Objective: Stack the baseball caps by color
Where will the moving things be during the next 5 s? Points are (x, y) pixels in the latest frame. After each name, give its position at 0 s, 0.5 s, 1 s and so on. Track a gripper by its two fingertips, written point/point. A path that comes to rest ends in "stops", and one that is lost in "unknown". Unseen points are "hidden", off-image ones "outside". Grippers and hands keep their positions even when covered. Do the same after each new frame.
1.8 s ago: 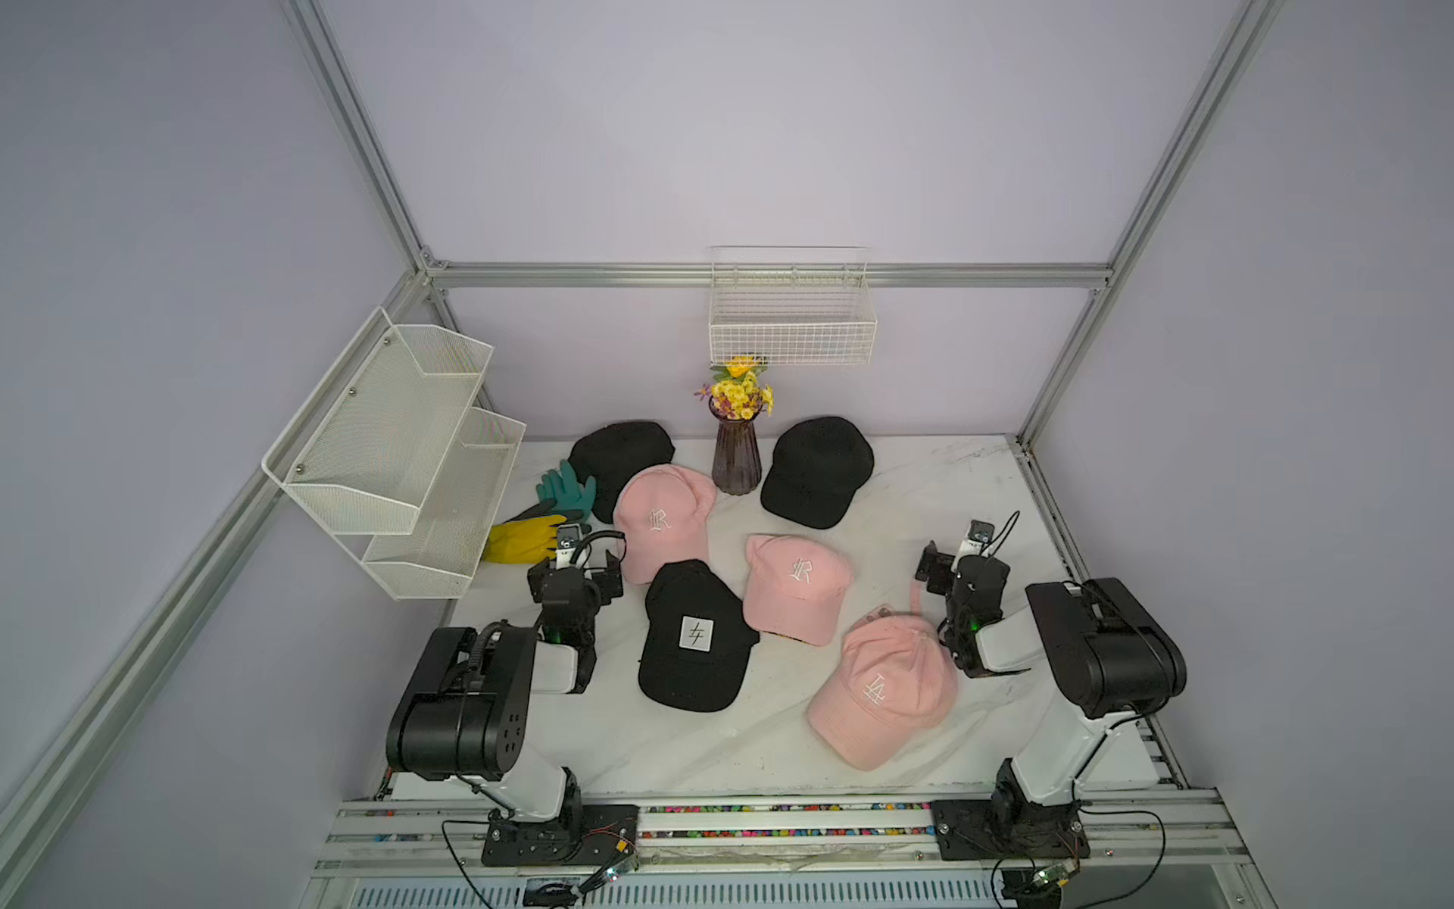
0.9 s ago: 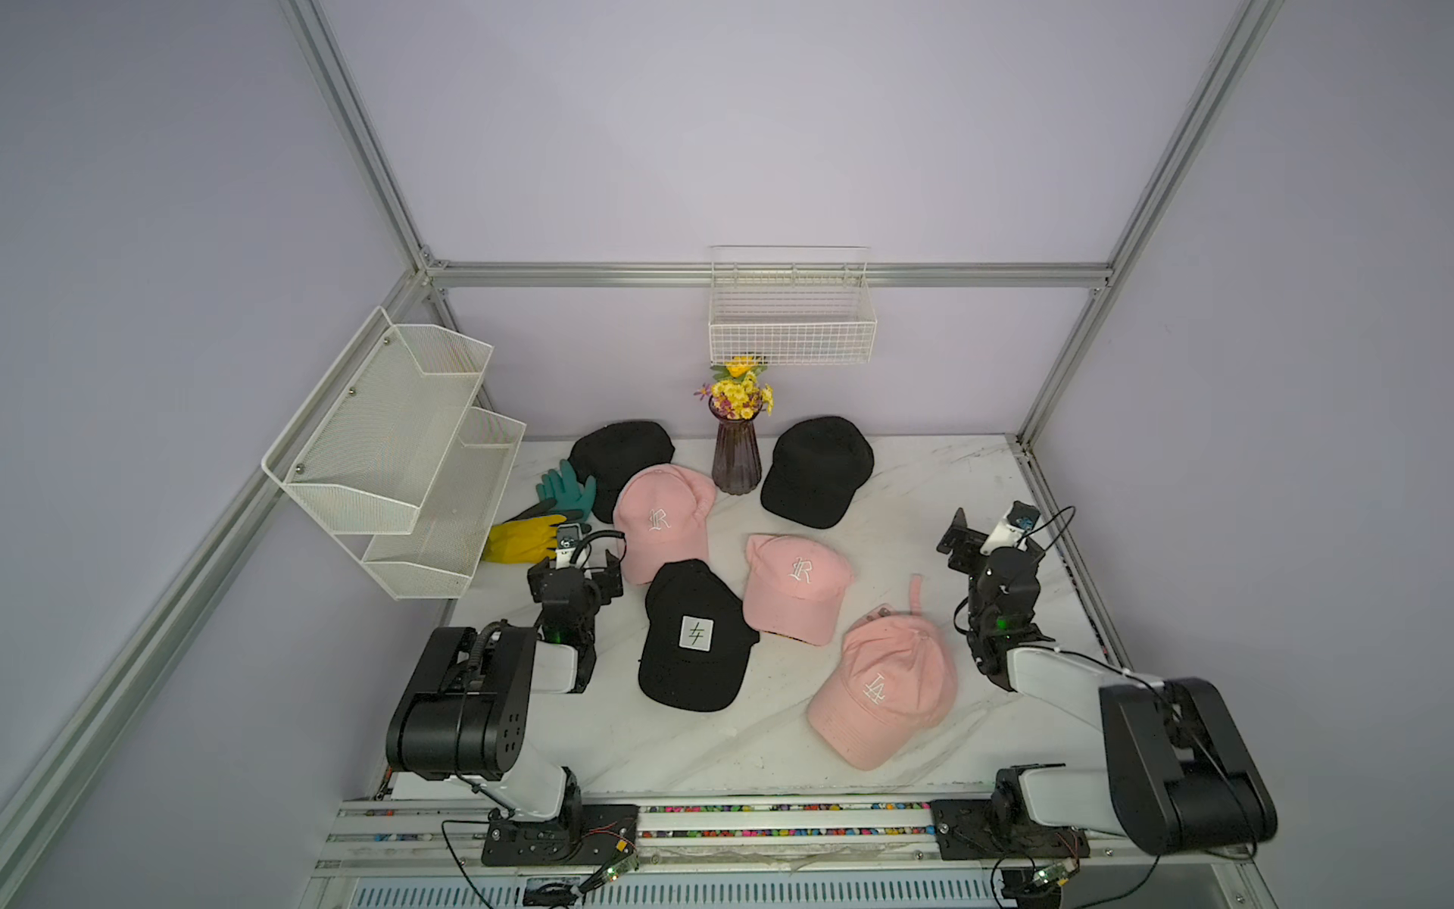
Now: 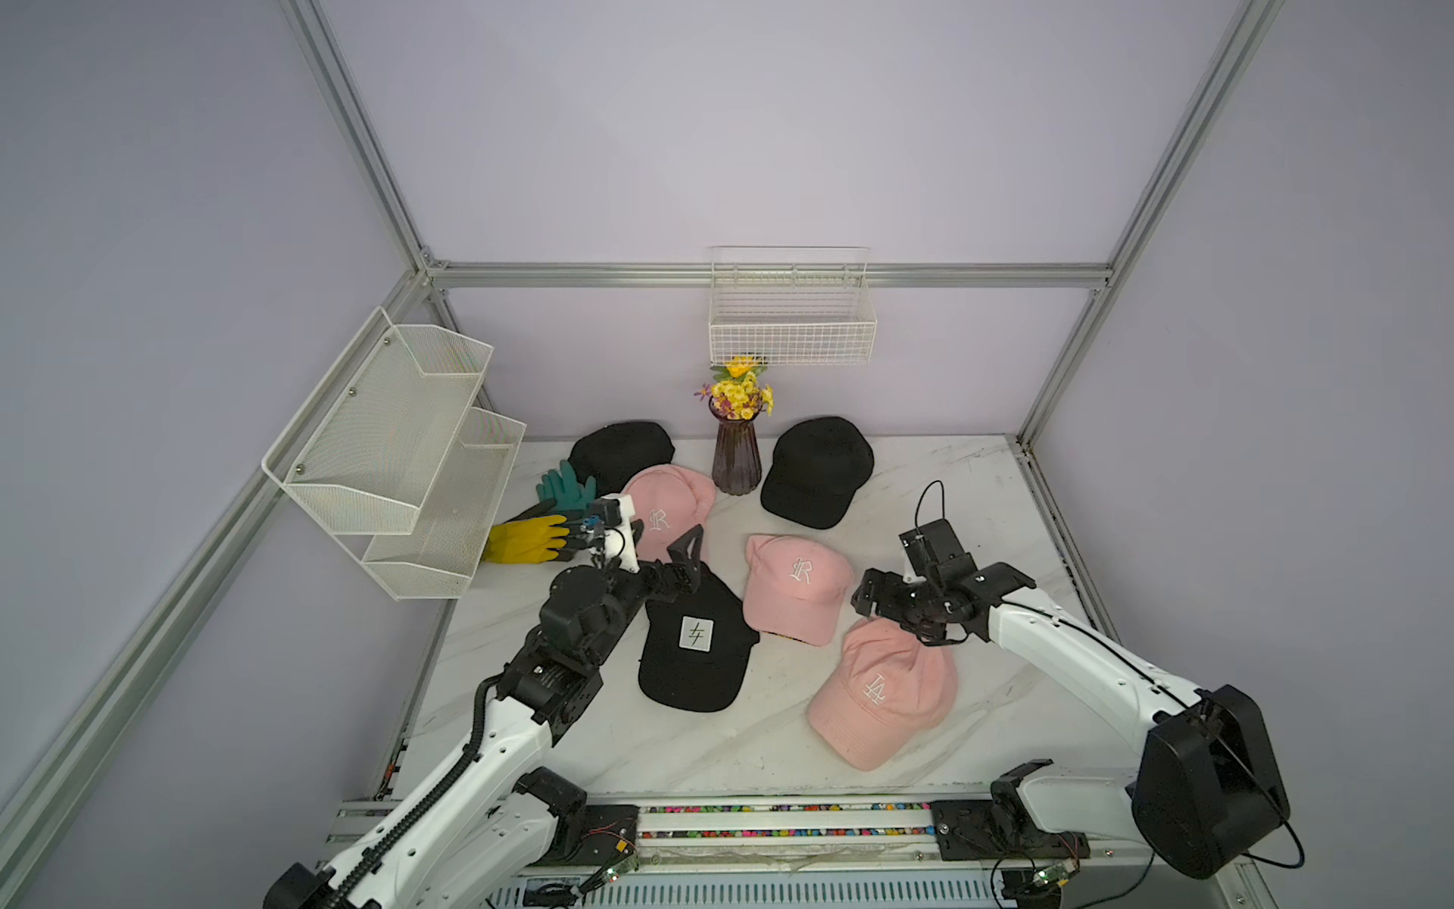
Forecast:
pink baseball cap with loose strap: (881, 689) (881, 689) (881, 689) (891, 641) (900, 605) (910, 601) (913, 607) stops
robot's left gripper: (643, 522)/(700, 528) (846, 593)/(880, 610) (876, 630)/(889, 641) (888, 586)/(890, 586) (868, 540)/(869, 539) (862, 575)/(890, 567) (855, 574)/(883, 573) (887, 620)/(912, 620) (853, 588)/(887, 590) (717, 615)/(756, 592) (740, 681)/(761, 640)
robot's right gripper: (854, 600)/(904, 619) (921, 564)/(965, 601) (935, 556)/(976, 597) (947, 525)/(986, 567) (960, 530)/(1001, 576) (958, 536)/(998, 584) (950, 547)/(989, 594) (948, 547)/(986, 594) (948, 547)/(991, 590) (834, 561)/(888, 567) (800, 586)/(843, 579)

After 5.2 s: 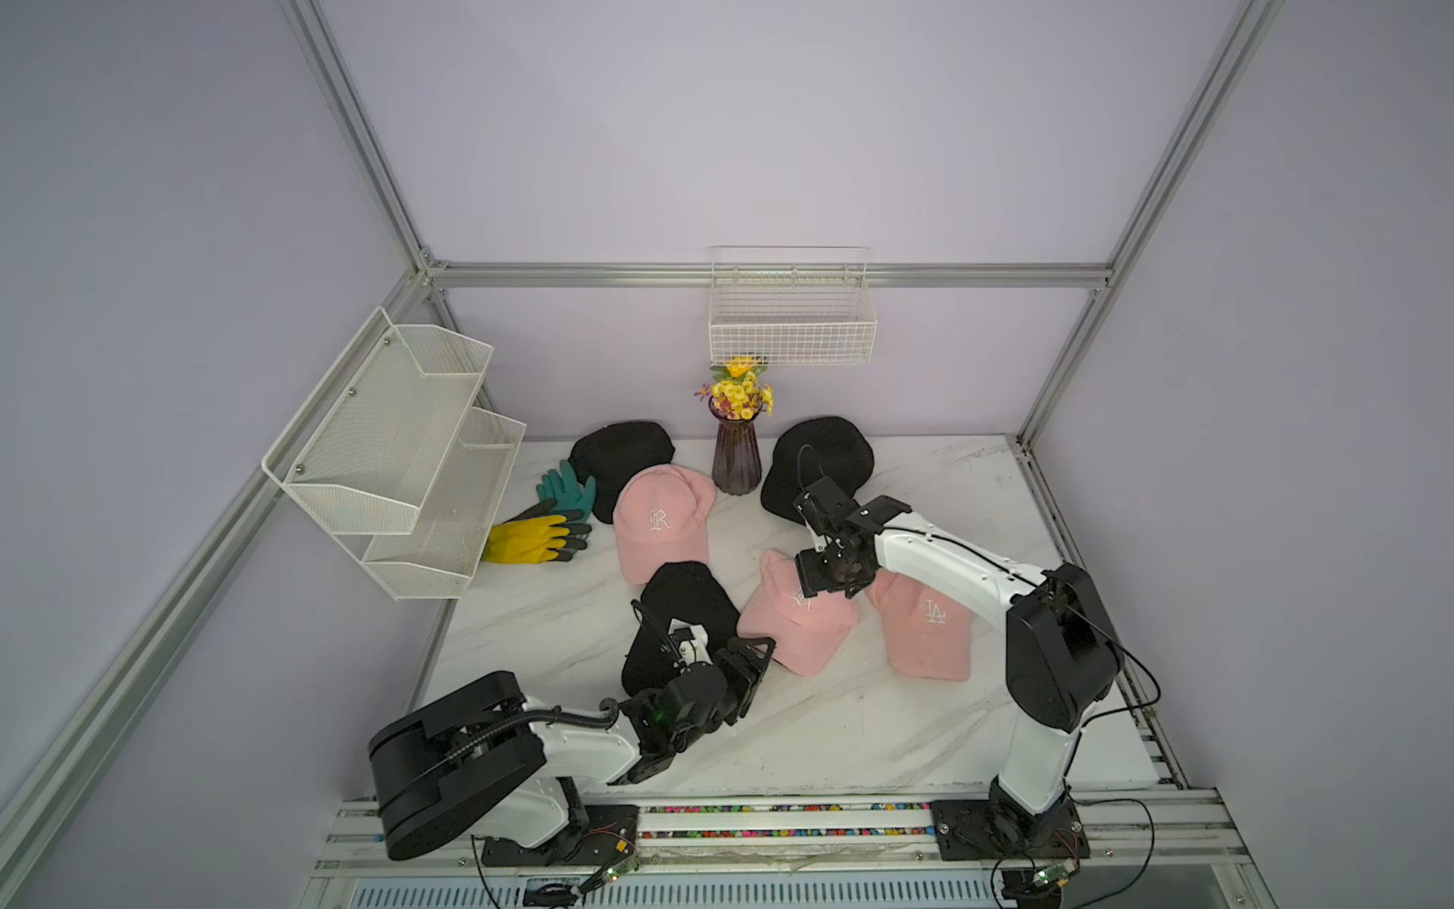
pink baseball cap: (800, 611) (802, 607) (820, 579) (854, 550) (904, 543) (925, 502) (919, 533) (924, 555) stops
robot's left gripper: (761, 671)/(773, 642) (793, 649)/(794, 647) (815, 622)/(815, 620) (857, 583)/(858, 580) (916, 575)/(917, 573) (942, 540)/(944, 538) (935, 567)/(937, 565) (941, 598)/(953, 586) (892, 594)/(945, 586) (751, 529)/(808, 535) (727, 569)/(779, 576)
robot's right gripper: (803, 586)/(838, 579) (795, 587)/(837, 578) (857, 494)/(915, 512) (957, 456)/(1011, 502) (1029, 450)/(1082, 511) (1047, 454)/(1105, 515) (1067, 453)/(1130, 514) (1055, 462)/(1121, 519) (1002, 488)/(1070, 532) (930, 603)/(962, 663) (933, 580)/(934, 640)

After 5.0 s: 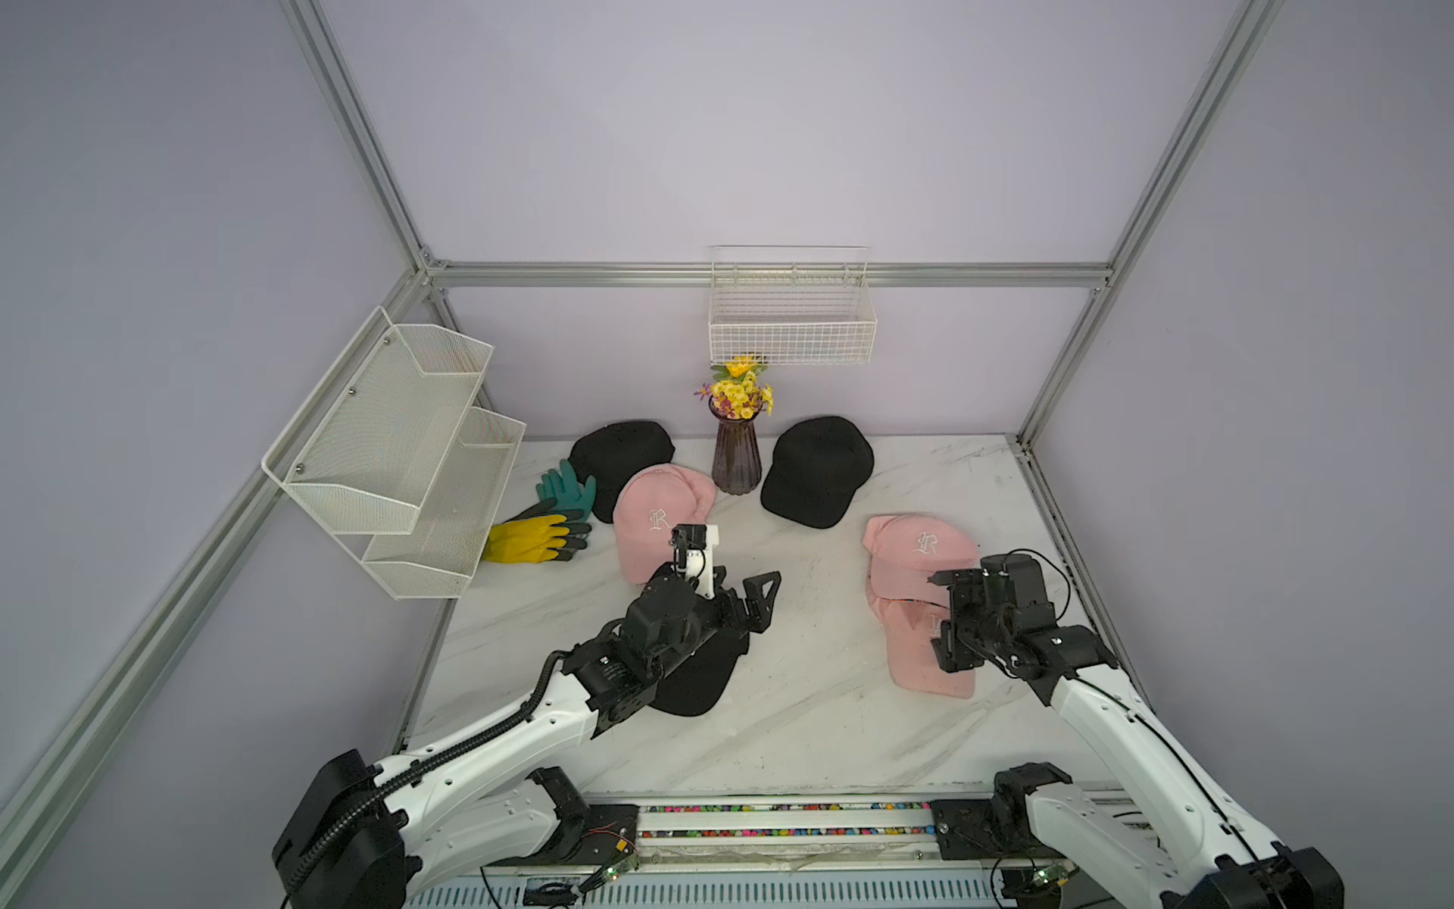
pink baseball cap: (920, 559) (920, 559) (921, 551) (925, 529) (959, 518) (943, 575) (934, 611) (932, 621) (933, 624) stops
robot's left gripper: (727, 569)/(779, 576) (728, 570)/(778, 575) (726, 579)/(773, 581) (727, 576)/(773, 575) (731, 579)/(777, 578) (732, 580)/(777, 577) (739, 587)/(783, 583) (759, 596)/(802, 593) (919, 668)/(943, 747) (932, 667)/(943, 733) (941, 675)/(949, 713)
robot's right gripper: (933, 580)/(934, 641) (931, 575)/(925, 612) (927, 586)/(926, 594) (937, 551)/(936, 555) (970, 551)/(969, 556) (956, 610)/(955, 615) (948, 654)/(946, 668) (966, 623)/(981, 689) (907, 538)/(963, 561) (896, 577)/(949, 596) (892, 576)/(943, 598)

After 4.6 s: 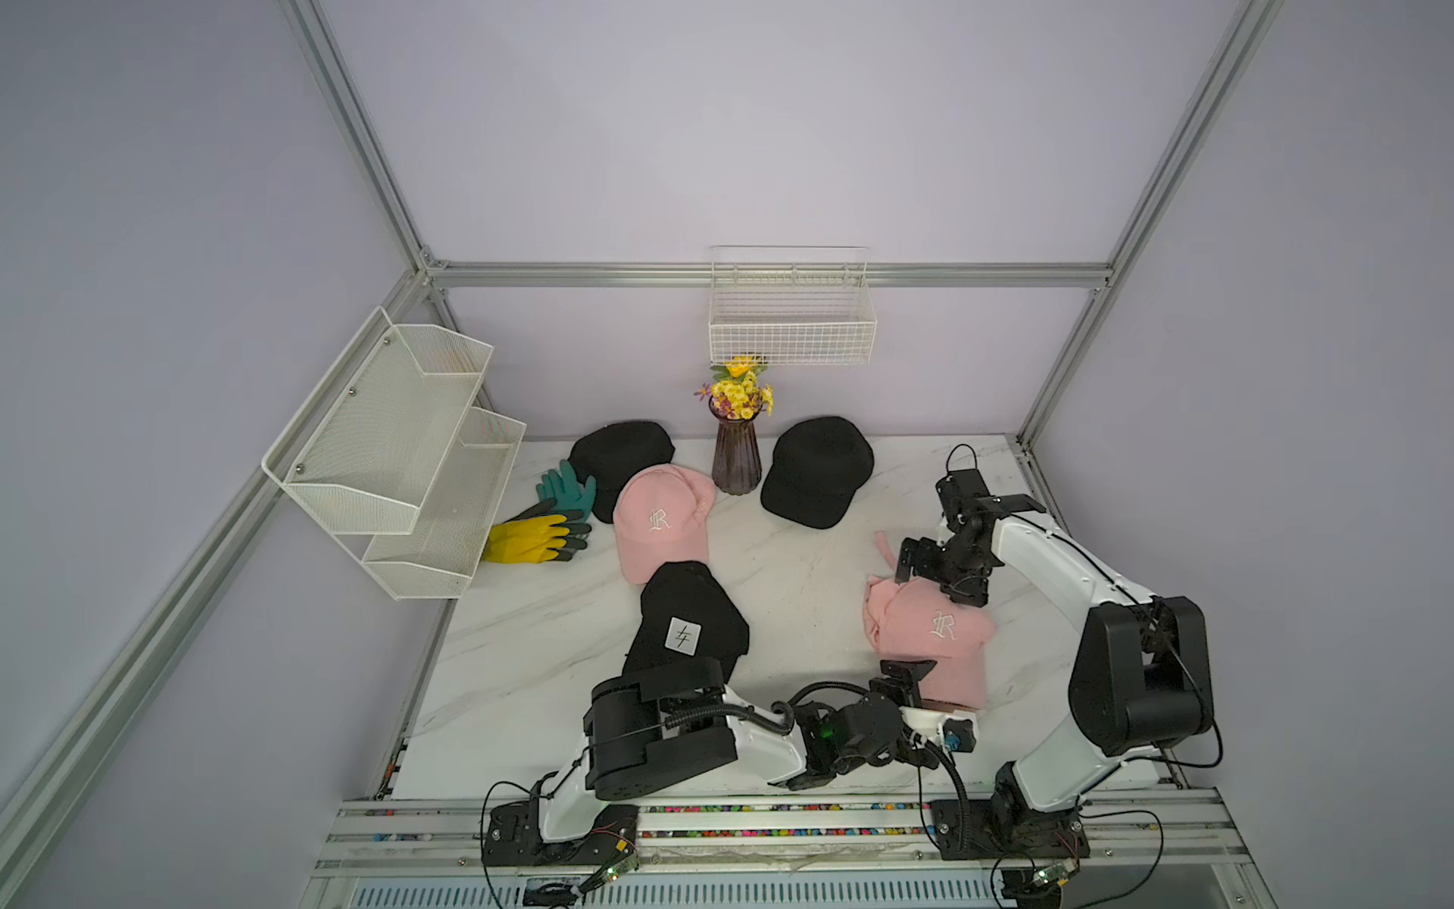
robot's left gripper: (936, 664)/(948, 727) (940, 676)/(948, 710) (935, 669)/(946, 703) (900, 654)/(928, 717) (910, 569)/(933, 579) (885, 625)/(899, 626) (828, 556)/(877, 567) (662, 495)/(712, 484) (604, 509)/(634, 493) (620, 490)/(638, 479) (635, 488)/(636, 487)
robot's right gripper: (896, 579)/(949, 599) (893, 582)/(944, 606) (897, 578)/(948, 603) (926, 544)/(978, 575) (936, 585)/(983, 622) (917, 581)/(960, 616) (931, 505)/(970, 539) (794, 567)/(837, 579) (780, 575)/(824, 587) (766, 563)/(811, 576) (767, 559)/(813, 573)

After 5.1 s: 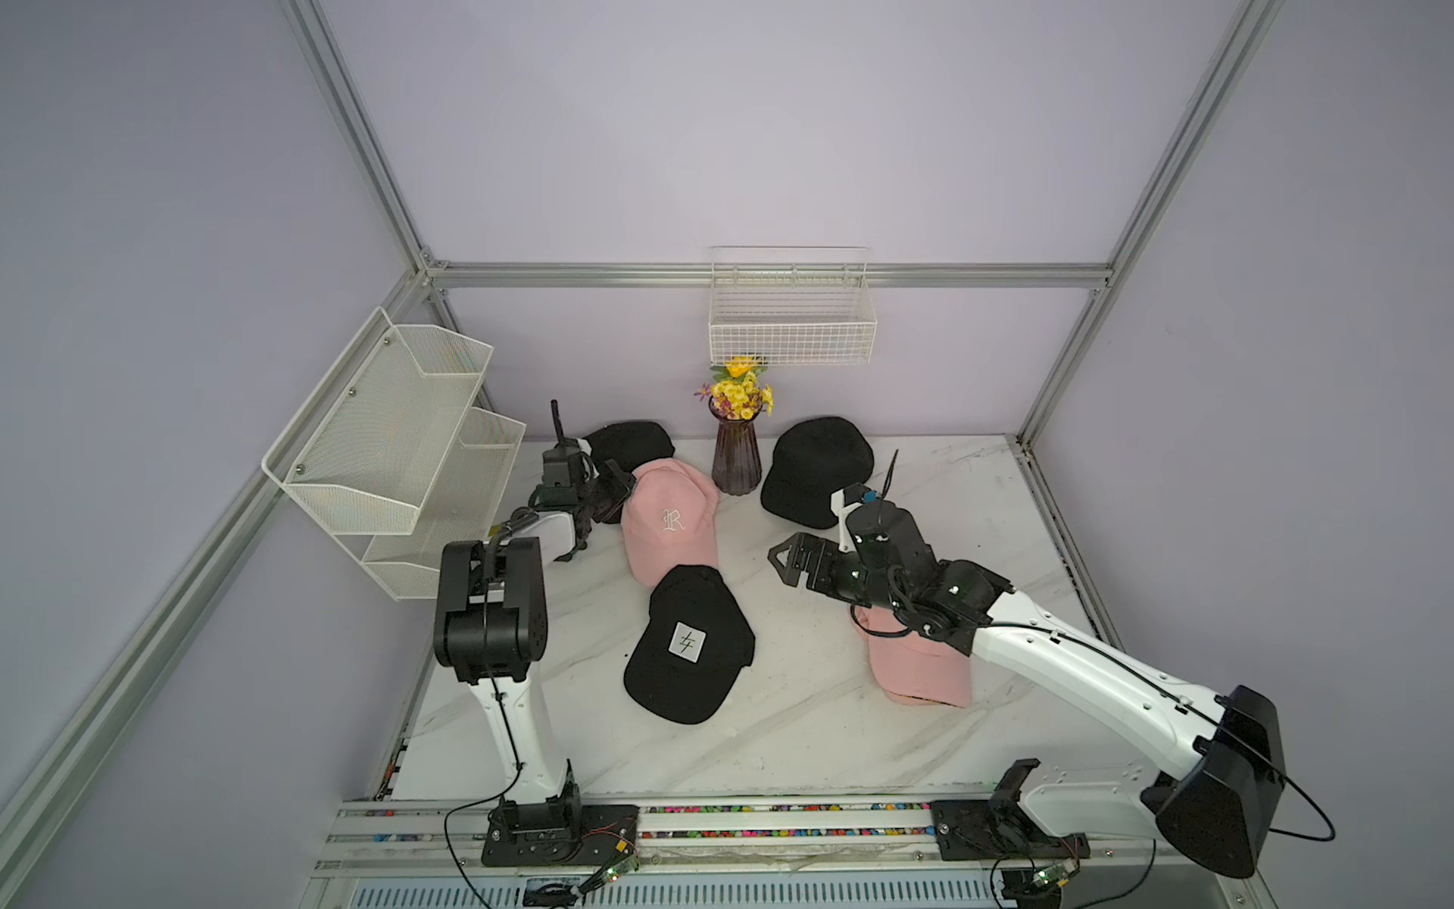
pink baseball cap: (670, 523) (652, 497) (647, 478) (656, 472) (655, 468) (673, 467) (736, 469) (823, 494) (895, 530) (903, 555) (909, 572)
robot's left gripper: (633, 477)/(634, 476) (620, 439)/(621, 437) (641, 426)/(641, 424) (650, 420)/(650, 418) (646, 414)/(646, 412) (652, 416)/(652, 414) (713, 419)/(713, 417) (809, 461)/(809, 459) (865, 477)/(866, 475) (877, 493)/(878, 492) (912, 505)/(913, 504)
robot's right gripper: (770, 554)/(816, 569) (721, 546)/(769, 554) (670, 572)/(716, 554) (665, 578)/(701, 532) (655, 550)/(688, 509) (692, 526)/(695, 522) (773, 515)/(776, 512) (869, 545)/(872, 540) (952, 579)/(954, 574) (964, 585)/(966, 580) (983, 590)/(984, 585)

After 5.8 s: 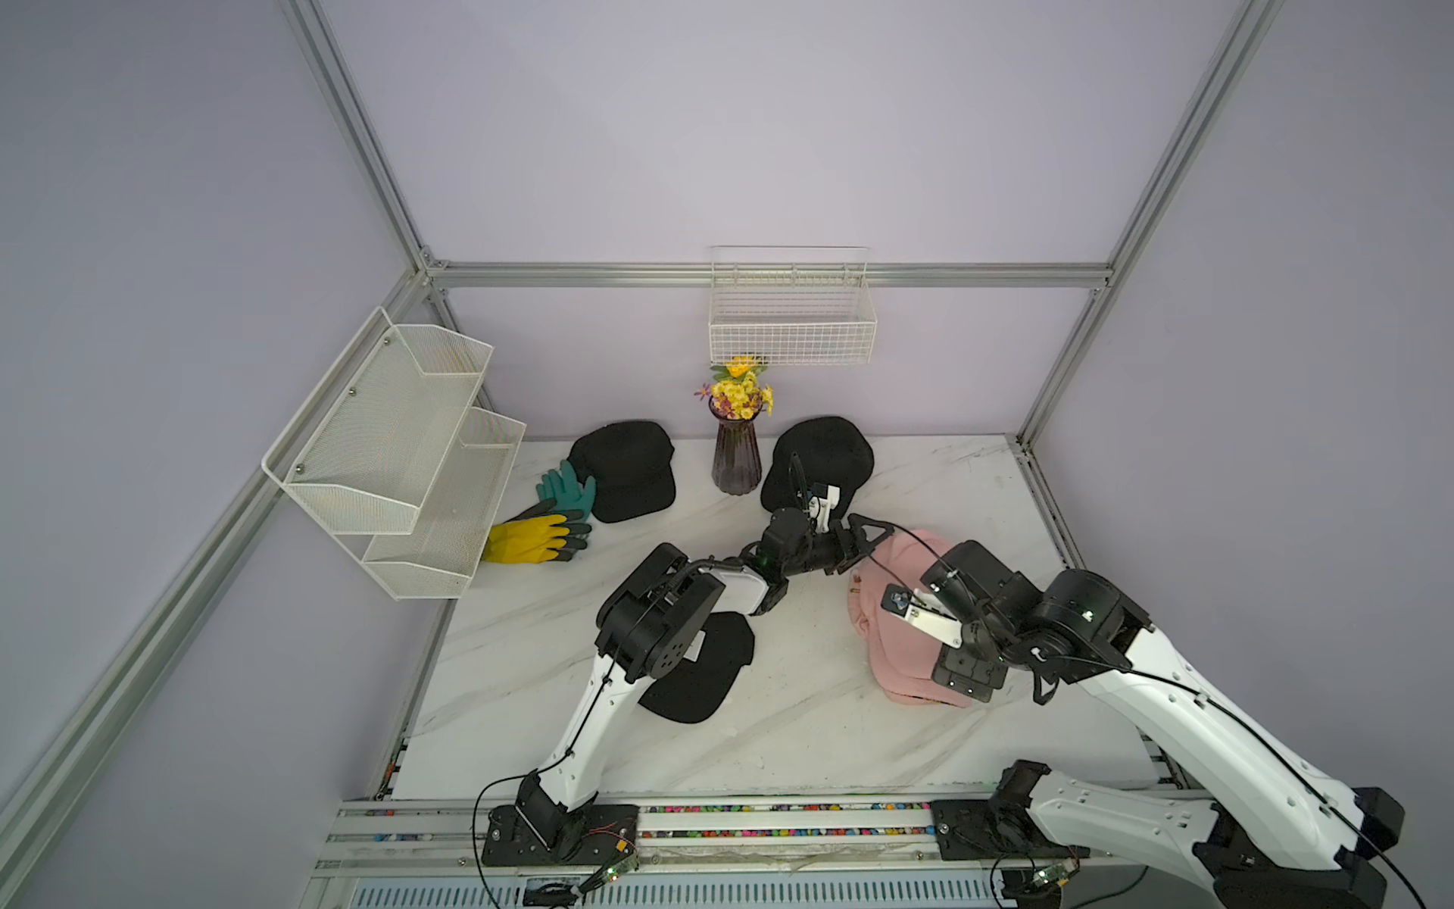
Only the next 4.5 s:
pink baseball cap: (918, 598) (921, 601) (924, 604) (929, 604) (935, 604) (939, 605) (942, 608) (943, 629) stops
robot's left gripper: (876, 545)/(894, 529) (851, 514)/(889, 514) (847, 585)/(887, 588) (864, 650)/(884, 651) (872, 662)/(877, 661) (881, 661)/(885, 660) (880, 662)/(886, 661) (886, 660)/(892, 659) (856, 648)/(876, 648) (934, 602)/(955, 611)
robot's right gripper: (947, 667)/(970, 599) (975, 528)/(1034, 550) (955, 591)/(992, 635) (950, 608)/(985, 655) (945, 619)/(979, 664) (939, 629)/(980, 672) (946, 519)/(993, 552) (911, 572)/(959, 594) (932, 522)/(985, 547) (957, 585)/(992, 631)

